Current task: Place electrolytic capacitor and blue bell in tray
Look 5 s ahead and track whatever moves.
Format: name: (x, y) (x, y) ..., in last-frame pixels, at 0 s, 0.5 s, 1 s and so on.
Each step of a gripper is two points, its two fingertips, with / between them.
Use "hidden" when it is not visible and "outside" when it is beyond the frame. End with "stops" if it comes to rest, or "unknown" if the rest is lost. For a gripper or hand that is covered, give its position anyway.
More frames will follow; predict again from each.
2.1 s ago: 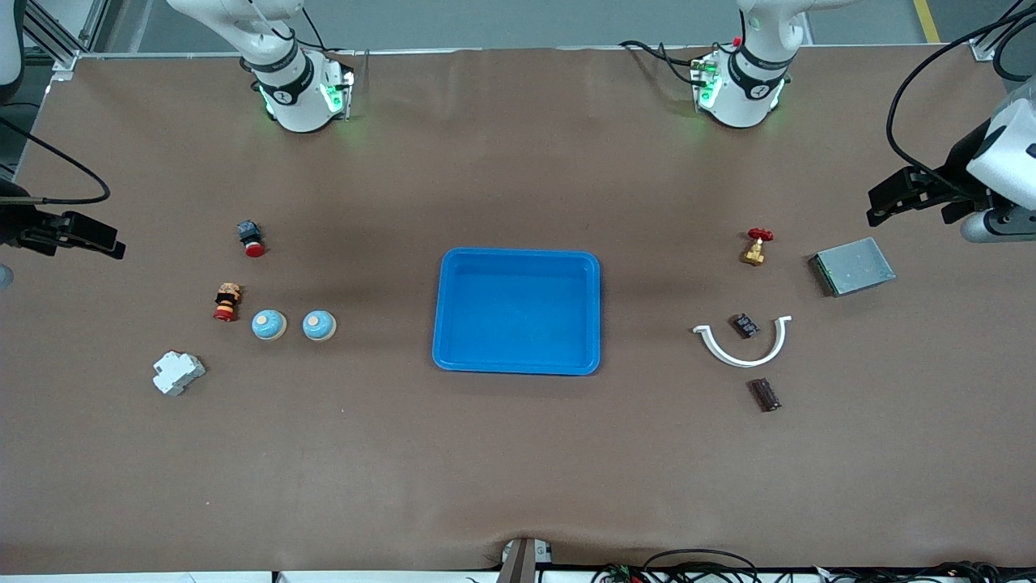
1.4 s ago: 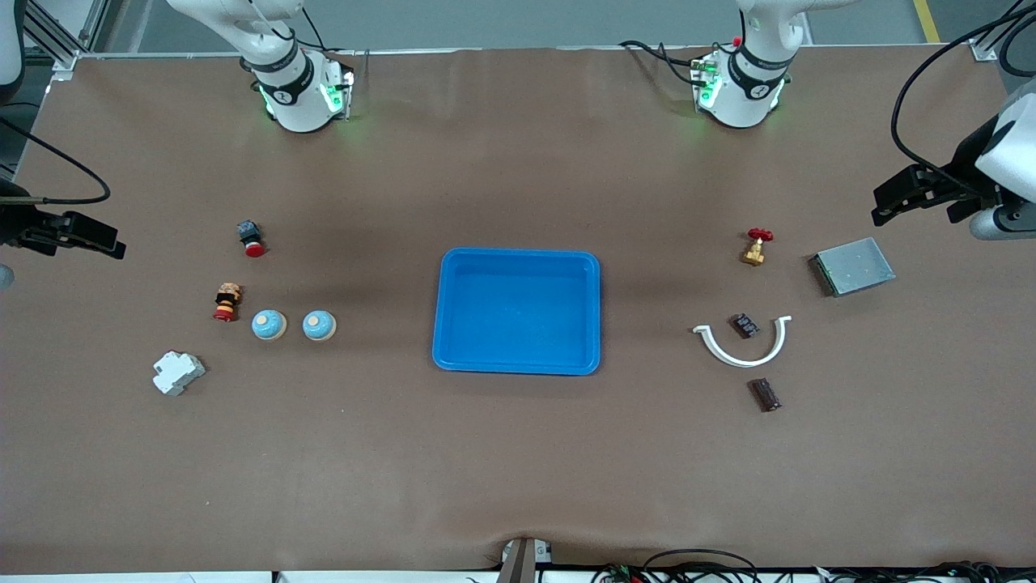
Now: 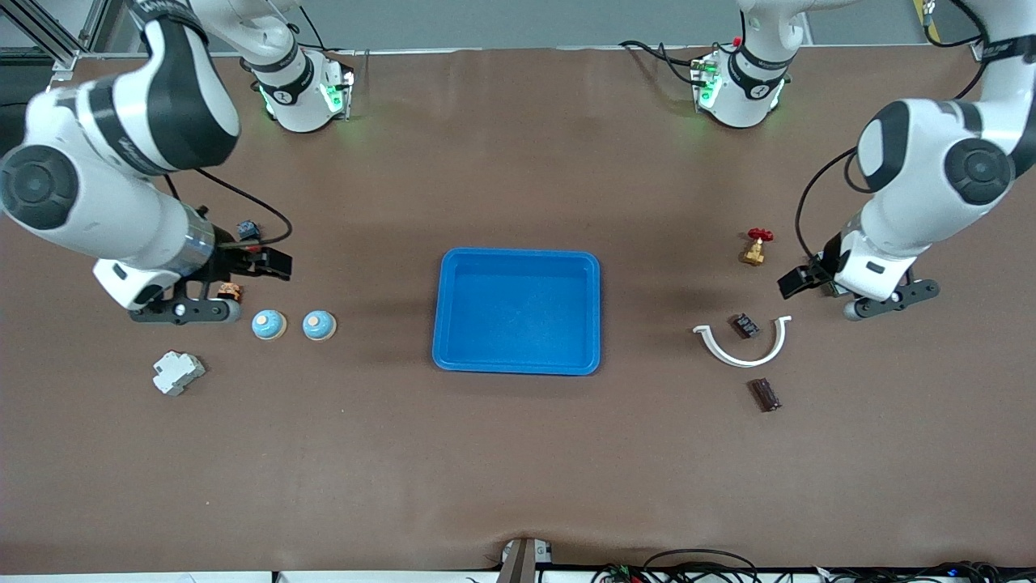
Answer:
short black electrolytic capacitor: (745, 325) (745, 325) (745, 325) (745, 326) (746, 323) (725, 316) (661, 308) (613, 301) (593, 297) (570, 294) (561, 294)
robot's left gripper: (787, 294)/(833, 280) (757, 317)/(792, 301) (739, 328)/(764, 315) (739, 328)/(751, 321) (745, 332)/(757, 325) (728, 321)/(740, 312) (654, 309)/(665, 299) (604, 299)/(615, 288) (594, 296)/(604, 285) (571, 291)/(580, 280) (563, 287)/(572, 275)
robot's right gripper: (231, 275)/(285, 274) (260, 306)/(309, 306) (282, 331)/(327, 332) (294, 328)/(336, 329) (282, 322)/(324, 323) (285, 320)/(327, 321) (288, 319)/(329, 319) (291, 321)/(332, 322) (297, 323)/(337, 323) (303, 323)/(336, 323) (308, 324)/(335, 324)

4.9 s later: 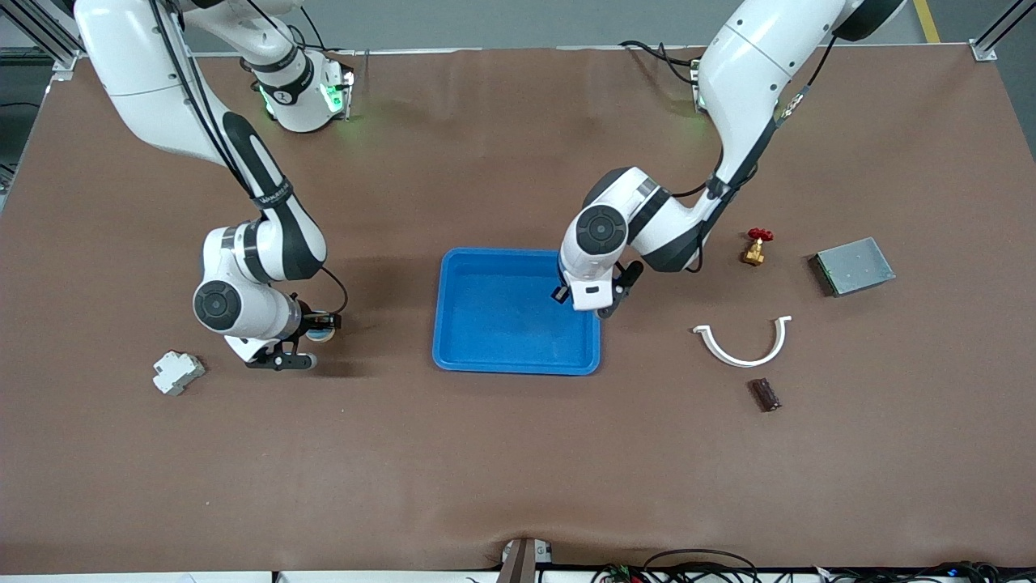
light blue bell: (319, 325) (337, 324) (394, 308) (441, 298) (464, 297) (474, 296) stops
robot's left gripper: (566, 288)/(574, 276) (564, 290)/(573, 277) (566, 315)/(587, 283) (618, 353)/(641, 314) (684, 380)/(706, 340) (751, 393)/(776, 355) (769, 402)/(800, 371) (760, 400)/(788, 379) (759, 399)/(781, 382) (763, 397)/(775, 387) (765, 404)/(775, 394)
robot's right gripper: (307, 324)/(334, 324) (326, 317)/(354, 319) (383, 297)/(411, 304) (430, 289)/(457, 298) (456, 287)/(483, 296) (462, 288)/(489, 296) (465, 289)/(492, 297) (468, 288)/(494, 295) (463, 286)/(501, 296) (448, 286)/(489, 296) (371, 298)/(417, 300)

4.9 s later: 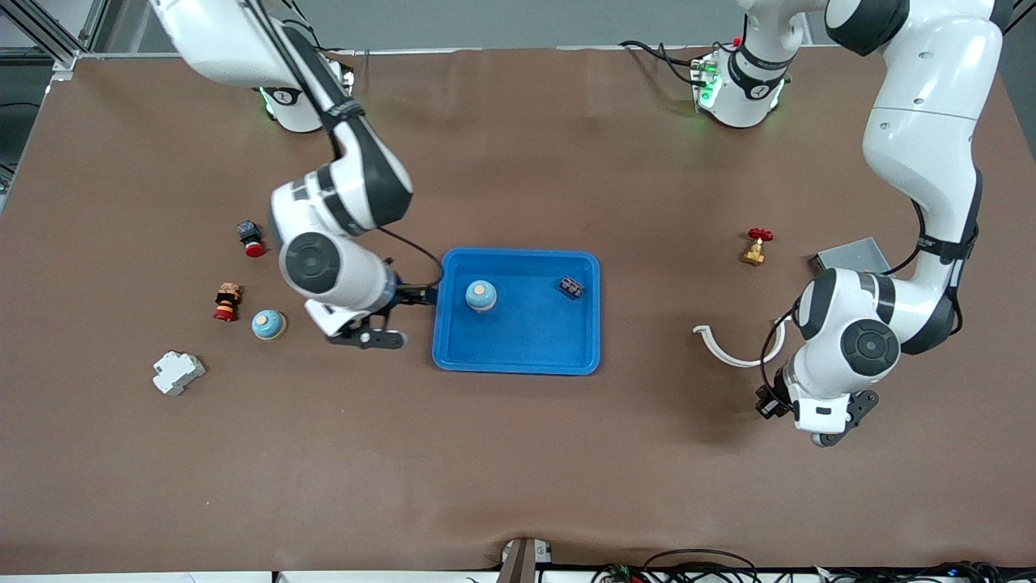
dark brown electrolytic capacitor: (769, 402) (734, 392) (661, 372) (598, 348) (570, 340) stops
robot's left gripper: (765, 405)/(776, 395) (728, 396)/(737, 384) (655, 375)/(662, 361) (596, 349)/(602, 336) (563, 333)/(570, 320) (558, 336)/(565, 324) (556, 351)/(574, 320) (589, 365)/(617, 330) (682, 351)/(725, 319) (777, 323)/(826, 289) (881, 274)/(943, 250)
robot's right gripper: (382, 296)/(428, 299) (307, 315)/(355, 310) (236, 333)/(282, 318) (213, 344)/(257, 324) (213, 347)/(254, 325) (219, 344)/(258, 321) (232, 337)/(270, 314) (238, 333)/(275, 310) (243, 330)/(279, 307) stops

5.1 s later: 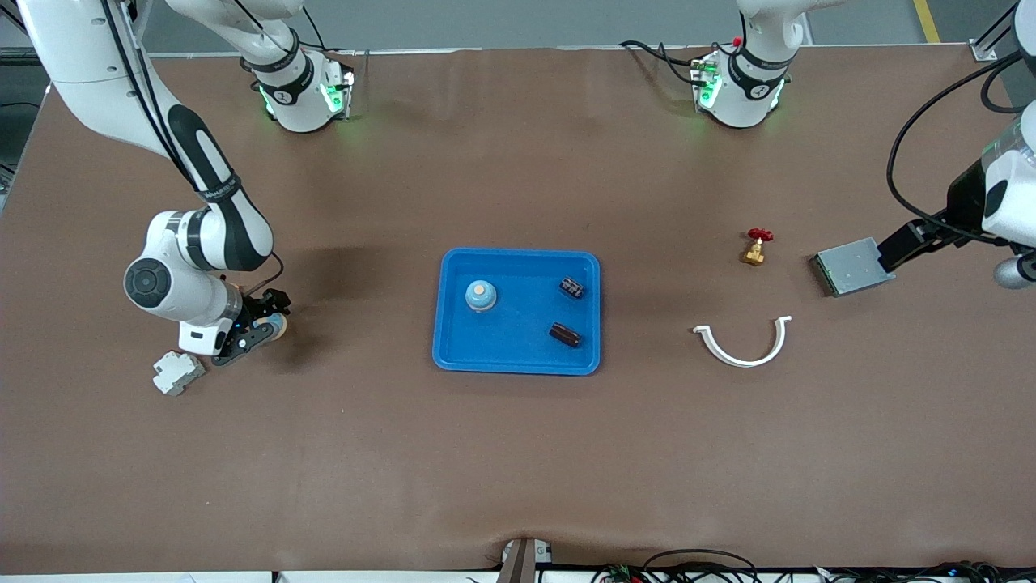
light blue bell: (269, 324) (269, 324) (270, 325) (285, 327) (331, 324) (391, 325) (425, 339) (457, 342) (471, 339) stops
robot's left gripper: (887, 266)/(950, 243) (883, 217)/(951, 204) (886, 174)/(956, 166) (884, 166)/(955, 159) (886, 167)/(956, 159) (888, 171)/(959, 163) stops
robot's right gripper: (250, 334)/(285, 311) (253, 334)/(285, 313) (257, 334)/(282, 318) (269, 326)/(297, 316) (318, 321)/(350, 319) (384, 319)/(415, 323) (412, 335)/(443, 340) (449, 333)/(479, 338) (459, 330)/(488, 335) (462, 335)/(491, 340) (444, 331)/(485, 336)

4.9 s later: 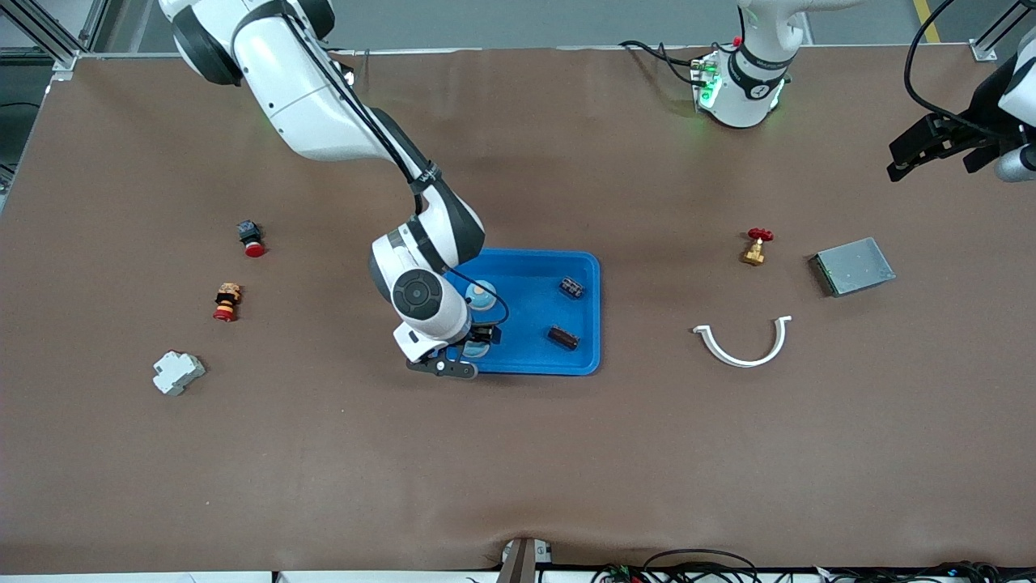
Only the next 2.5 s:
robot's right gripper: (447, 333)/(489, 338) (409, 307)/(455, 310) (346, 253)/(396, 255) (245, 209)/(301, 207) (99, 193)/(162, 197) (14, 212)/(77, 222)

